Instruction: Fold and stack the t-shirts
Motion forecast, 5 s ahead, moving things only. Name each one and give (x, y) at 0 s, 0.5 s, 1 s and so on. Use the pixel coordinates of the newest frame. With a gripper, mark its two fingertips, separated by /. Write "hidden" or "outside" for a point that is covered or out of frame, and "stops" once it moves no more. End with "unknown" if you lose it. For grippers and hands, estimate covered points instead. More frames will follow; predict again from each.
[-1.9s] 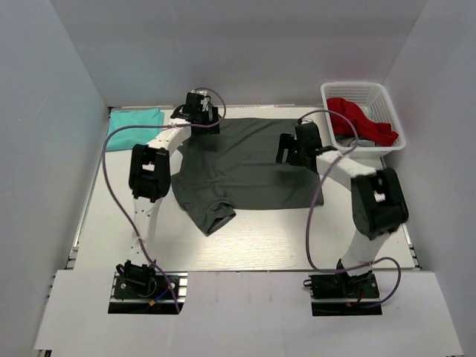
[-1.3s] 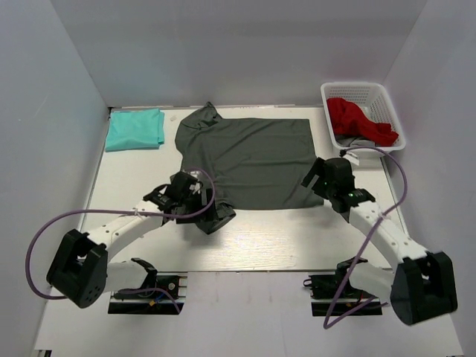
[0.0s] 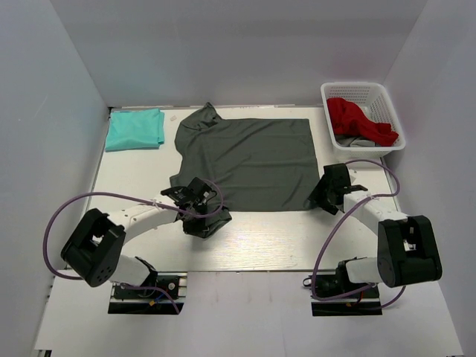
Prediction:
dark gray t-shirt: (244, 165) (245, 165) (246, 166) (245, 163) (244, 159) (244, 157) stops
robot's left gripper: (204, 236)/(204, 236) (203, 237)/(203, 237) (215, 222)/(215, 222) (210, 190)/(210, 190) (204, 166)/(204, 166) (193, 151)/(202, 149) (184, 149)/(204, 144) (208, 165)/(223, 163) (216, 159)/(216, 159) (212, 146)/(229, 148) (190, 146)/(212, 146)
robot's right gripper: (312, 200)/(324, 207) (319, 208)/(319, 208) (319, 204)/(319, 204) (315, 180)/(315, 180) (314, 168)/(314, 168) (313, 158)/(313, 158) (303, 151)/(323, 159) (293, 163)/(313, 170) stops

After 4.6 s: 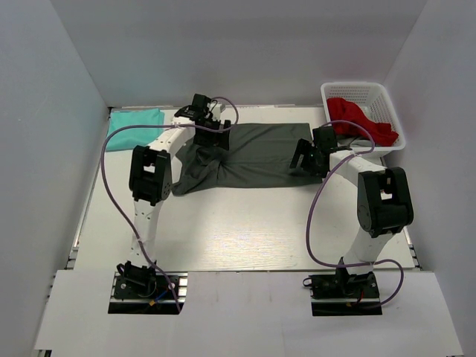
dark gray t-shirt: (244, 155) (244, 155) (244, 154) (244, 154) (242, 158) (239, 174) (239, 190) stops
robot's left gripper: (209, 146)/(227, 148) (188, 155)/(210, 154) (202, 189)/(221, 187) (195, 177)/(214, 173) (190, 180)/(209, 173) (182, 212)/(200, 200) (176, 203)/(196, 191) (194, 202)/(213, 197) (203, 190)/(203, 190) (192, 182)/(192, 182) (176, 187)/(199, 185)
robot's right gripper: (292, 167)/(311, 174) (293, 166)/(312, 173) (290, 165)/(309, 172) (293, 167)/(312, 175) (295, 167)/(313, 175) (297, 189)/(316, 197) (295, 186)/(314, 194) (292, 189)/(312, 195) stops

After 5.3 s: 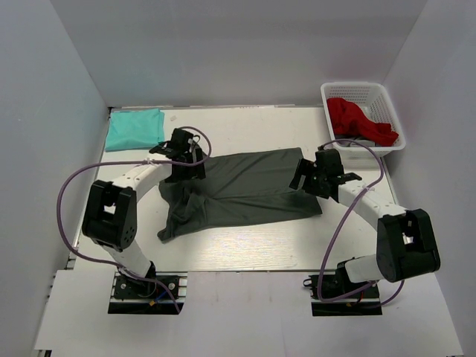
dark gray t-shirt: (238, 189) (240, 189) (241, 189) (242, 190) (242, 190) (242, 190) (242, 190) (242, 190) (243, 191) (246, 195) (249, 201)
robot's left gripper: (178, 180)/(201, 177) (203, 199)/(223, 195) (187, 208)/(209, 202) (187, 194)/(209, 189) (181, 139)/(204, 133) (189, 144)/(206, 143) (199, 148)/(199, 148) (197, 146)/(197, 146) (192, 146)/(192, 146) (183, 171)/(183, 171) (183, 211)/(183, 211)
robot's right gripper: (291, 185)/(311, 192) (289, 190)/(308, 196) (299, 187)/(318, 197) (299, 184)/(319, 192) (300, 149)/(320, 155) (297, 133)/(317, 140) (297, 143)/(315, 149) (304, 150)/(304, 150) (307, 149)/(307, 149) (312, 151)/(312, 151) (316, 163)/(316, 163)

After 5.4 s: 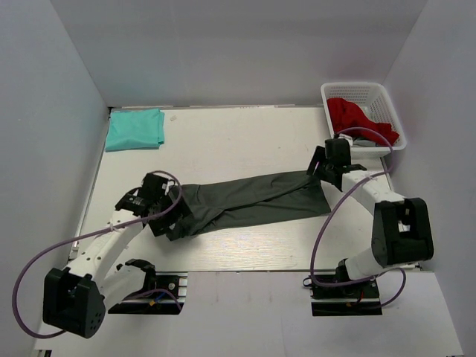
dark gray t-shirt: (247, 203) (247, 203) (244, 196) (242, 179) (240, 179) (240, 182) (240, 182) (240, 182) (240, 182) (240, 179) (240, 171)
robot's left gripper: (172, 230)/(192, 217) (186, 199)/(206, 188) (184, 191)/(204, 180) (211, 124)/(226, 116) (239, 119)/(251, 113) (238, 107)/(252, 100) (212, 136)/(230, 132) (208, 240)/(224, 237) (218, 250)/(229, 247) (226, 245)/(226, 245) (231, 217)/(231, 217)
robot's right gripper: (311, 170)/(328, 176) (294, 163)/(314, 167) (291, 180)/(310, 186) (268, 212)/(288, 212) (234, 252)/(246, 238) (239, 249)/(252, 234) (257, 241)/(275, 235) (257, 248)/(274, 245) (257, 242)/(271, 242) (266, 246)/(266, 246) (259, 215)/(259, 215)

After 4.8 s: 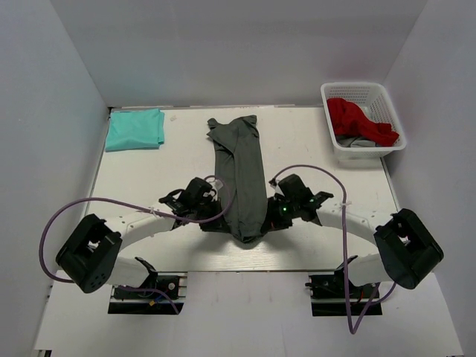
dark gray t-shirt: (240, 177) (239, 165) (239, 159) (239, 158) (239, 158) (239, 158) (239, 158) (239, 158) (240, 165) (245, 195) (249, 212)
robot's left gripper: (229, 231)/(229, 231) (229, 193)/(229, 193) (225, 170)/(225, 170) (226, 164)/(226, 164) (202, 148)/(221, 140) (205, 194)/(224, 187) (220, 197)/(229, 194) (225, 195)/(225, 195) (224, 204)/(224, 204) (229, 224)/(229, 224) (230, 217)/(230, 217)
robot's right gripper: (262, 230)/(262, 230) (259, 191)/(259, 191) (257, 167)/(257, 167) (257, 160)/(257, 160) (248, 143)/(265, 146) (254, 183)/(271, 186) (255, 189)/(271, 193) (258, 192)/(265, 194) (263, 197)/(263, 197) (276, 220)/(276, 220) (277, 215)/(277, 215)

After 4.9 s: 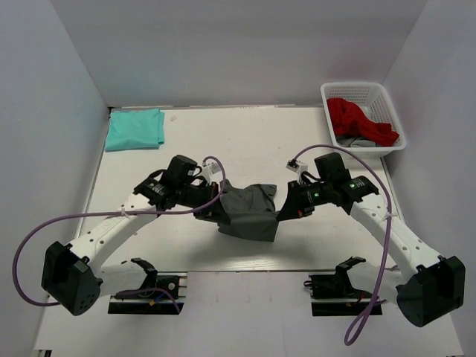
dark gray t-shirt: (248, 213) (250, 211) (249, 204) (248, 198) (248, 198) (248, 199) (246, 194) (243, 191) (244, 191) (240, 187) (219, 173)
robot's left gripper: (230, 222)/(230, 222) (233, 202)/(233, 202) (230, 188)/(230, 188) (221, 170)/(240, 165) (232, 164)/(249, 161) (234, 178)/(250, 173) (228, 165)/(245, 161) (214, 174)/(234, 171) (220, 188)/(232, 187) (229, 182)/(229, 182) (193, 155)/(193, 155)
robot's right gripper: (277, 218)/(277, 218) (278, 202)/(278, 202) (274, 188)/(274, 188) (265, 170)/(281, 175) (264, 170)/(278, 172) (255, 175)/(265, 180) (254, 167)/(265, 170) (268, 178)/(281, 179) (274, 187)/(290, 188) (281, 184)/(298, 186) (286, 181)/(306, 184)

